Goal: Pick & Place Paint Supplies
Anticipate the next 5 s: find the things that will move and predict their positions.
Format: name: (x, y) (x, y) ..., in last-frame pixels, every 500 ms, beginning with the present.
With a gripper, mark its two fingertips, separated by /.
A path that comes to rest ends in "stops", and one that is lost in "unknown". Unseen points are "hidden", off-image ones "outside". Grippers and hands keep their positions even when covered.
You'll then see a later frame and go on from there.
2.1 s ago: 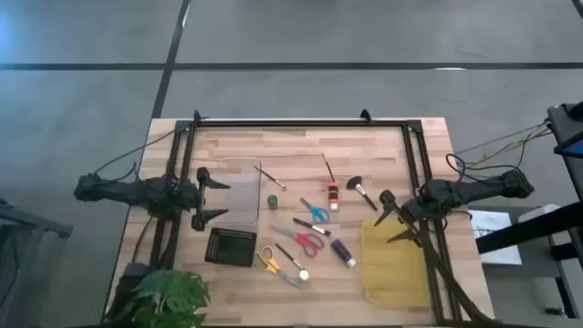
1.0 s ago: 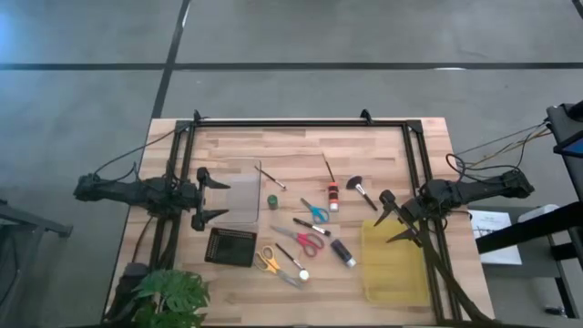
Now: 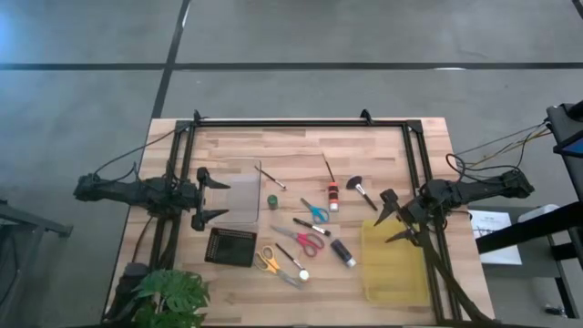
robot's left gripper: (230, 188)/(228, 211) (230, 188)/(228, 211) (230, 188)/(228, 211) (230, 188)/(227, 206) (229, 183)/(227, 200) (228, 178)/(228, 195) (227, 175)/(228, 194) (203, 164)/(202, 190) (207, 168)/(203, 198) (252, 149)/(264, 173) (248, 149)/(260, 172)
robot's right gripper: (385, 242)/(374, 226) (372, 226)/(367, 209) (385, 237)/(375, 221) (403, 243)/(391, 227) (406, 242)/(393, 225) (405, 236)/(393, 218) (397, 223)/(389, 204) (388, 173)/(389, 158) (364, 169)/(369, 154) (346, 168)/(356, 154) (348, 172)/(359, 163)

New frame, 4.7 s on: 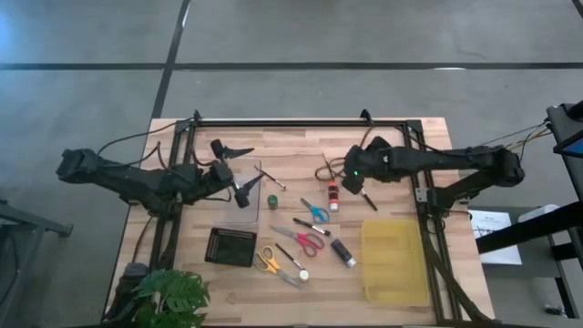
large black powder brush: (361, 191) (361, 191) (361, 191) (359, 190) (353, 182) (331, 171) (304, 165) (291, 167) (289, 169) stops
robot's left gripper: (254, 149)/(266, 173) (248, 148)/(259, 172) (248, 149)/(259, 172) (248, 149)/(259, 173) (249, 151)/(259, 174) (262, 155)/(271, 180) (276, 152)/(286, 176) (278, 154)/(285, 171) (279, 156)/(282, 163) (282, 162)/(282, 162) (281, 163)/(281, 163)
robot's right gripper: (350, 168)/(360, 156) (351, 174)/(361, 166) (350, 184)/(360, 175) (352, 186)/(358, 181) (349, 171)/(349, 170) (328, 146)/(328, 146) (301, 154)/(301, 154) (286, 156)/(286, 156) (286, 160)/(286, 160) (284, 166)/(285, 164) (284, 167)/(285, 162)

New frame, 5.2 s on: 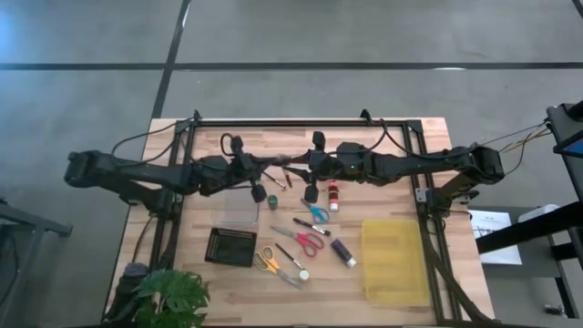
large black powder brush: (284, 170) (256, 170) (246, 184) (244, 191) stops
robot's left gripper: (275, 158)/(275, 158) (248, 158)/(248, 158) (241, 175)/(241, 175) (239, 177)/(242, 183) (253, 161)/(257, 172) stops
robot's right gripper: (284, 167)/(285, 162) (301, 161)/(302, 155) (325, 160)/(327, 156) (334, 164)/(336, 160) (336, 193)/(336, 188) (332, 226)/(333, 222) (328, 234)/(330, 230) (330, 237)/(332, 232) (328, 237)/(329, 233) stops

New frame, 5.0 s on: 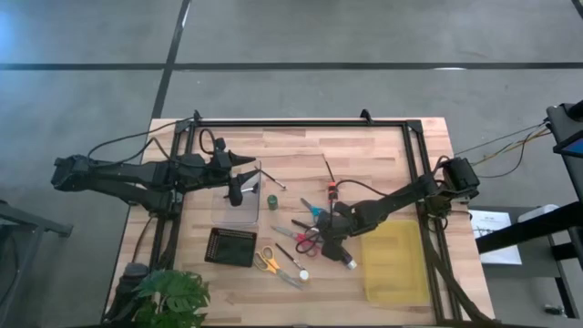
black and silver flat brush: (311, 229) (310, 217) (303, 198) (292, 184) (284, 183) (276, 184) (277, 185) (277, 185) (275, 184) (262, 176) (245, 180)
robot's left gripper: (256, 159)/(260, 171) (256, 160)/(260, 171) (265, 171)/(267, 183) (274, 169)/(276, 182) (278, 174)/(279, 187) (277, 179)/(277, 184) (277, 180)/(277, 185) (277, 181)/(277, 184) (276, 181)/(276, 184) (266, 170)/(267, 173) (246, 175)/(247, 178)
robot's right gripper: (325, 239)/(326, 235) (326, 234)/(326, 234) (316, 206)/(316, 206) (306, 191)/(306, 191) (296, 192)/(296, 192) (292, 190)/(292, 190) (293, 188)/(293, 188) (293, 188)/(293, 188) (292, 190)/(293, 186) (296, 189)/(303, 170) (313, 184)/(321, 165)

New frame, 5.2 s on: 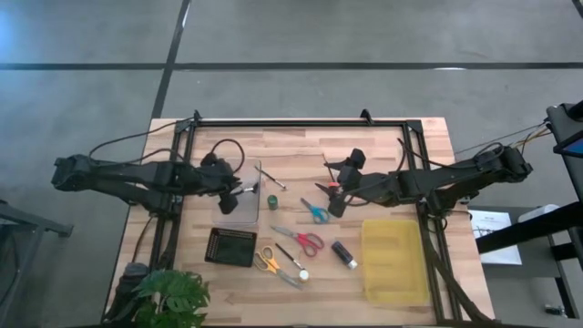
black and silver flat brush: (239, 186) (241, 195) (245, 202) (246, 208) stops
thin paintbrush: (271, 178) (271, 178) (271, 178) (271, 178) (271, 178) (271, 178) (271, 178) (270, 178) (273, 172) (278, 164) (277, 158)
robot's left gripper: (239, 180)/(240, 183) (240, 188)/(242, 196) (243, 175)/(248, 189) (240, 150)/(249, 164) (241, 151)/(250, 164) (241, 150)/(249, 164) (241, 151)/(250, 165) (241, 151)/(250, 165) (242, 151)/(250, 165) (245, 151)/(253, 165) (250, 153)/(257, 167)
robot's right gripper: (316, 184)/(324, 166) (316, 184)/(324, 166) (319, 189)/(327, 171) (312, 198)/(319, 182) (298, 197)/(300, 189) (287, 194)/(289, 187) (283, 192)/(285, 185) (286, 190)/(286, 188) (293, 182)/(293, 182) (301, 172)/(301, 172) (295, 165)/(295, 165)

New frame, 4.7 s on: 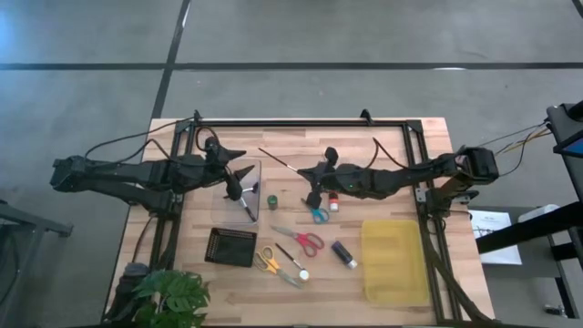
thin paintbrush: (280, 160) (275, 156) (268, 155) (256, 159) (251, 160) (243, 167) (236, 182) (238, 198) (240, 203) stops
robot's left gripper: (247, 152)/(255, 166) (253, 153)/(259, 166) (254, 148)/(259, 161) (255, 149)/(259, 163) (257, 157)/(258, 158) (256, 159)/(257, 160) (240, 179)/(240, 180) (240, 189)/(242, 194) (242, 185)/(245, 194) (259, 171)/(261, 181) (260, 158)/(262, 169)
robot's right gripper: (297, 171)/(297, 171) (293, 165)/(293, 165) (288, 165)/(288, 165) (274, 170)/(274, 170) (274, 167)/(274, 167) (274, 169)/(274, 169) (295, 167)/(295, 167) (315, 168)/(315, 167) (317, 180)/(317, 180) (326, 179)/(326, 179) (322, 153)/(329, 147)

